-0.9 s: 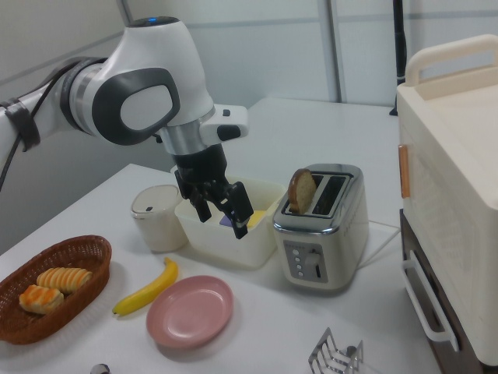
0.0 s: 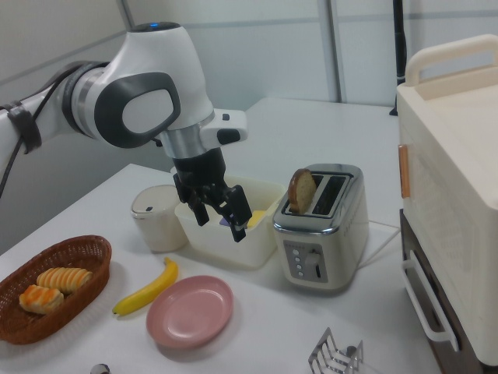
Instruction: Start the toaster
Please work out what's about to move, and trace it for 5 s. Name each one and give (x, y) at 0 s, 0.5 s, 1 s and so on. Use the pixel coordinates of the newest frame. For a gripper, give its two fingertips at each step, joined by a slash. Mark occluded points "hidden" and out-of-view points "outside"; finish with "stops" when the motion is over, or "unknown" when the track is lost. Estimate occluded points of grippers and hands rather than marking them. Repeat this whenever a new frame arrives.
gripper: (240, 238)/(207, 224) (236, 241)/(203, 228) (234, 244)/(201, 231) (244, 237)/(211, 226) (261, 241)/(247, 237) (298, 249)/(298, 249) (317, 264)/(316, 264) (319, 272)/(319, 272) (321, 278)/(321, 278) (315, 252)/(314, 252) (276, 243)/(262, 240)

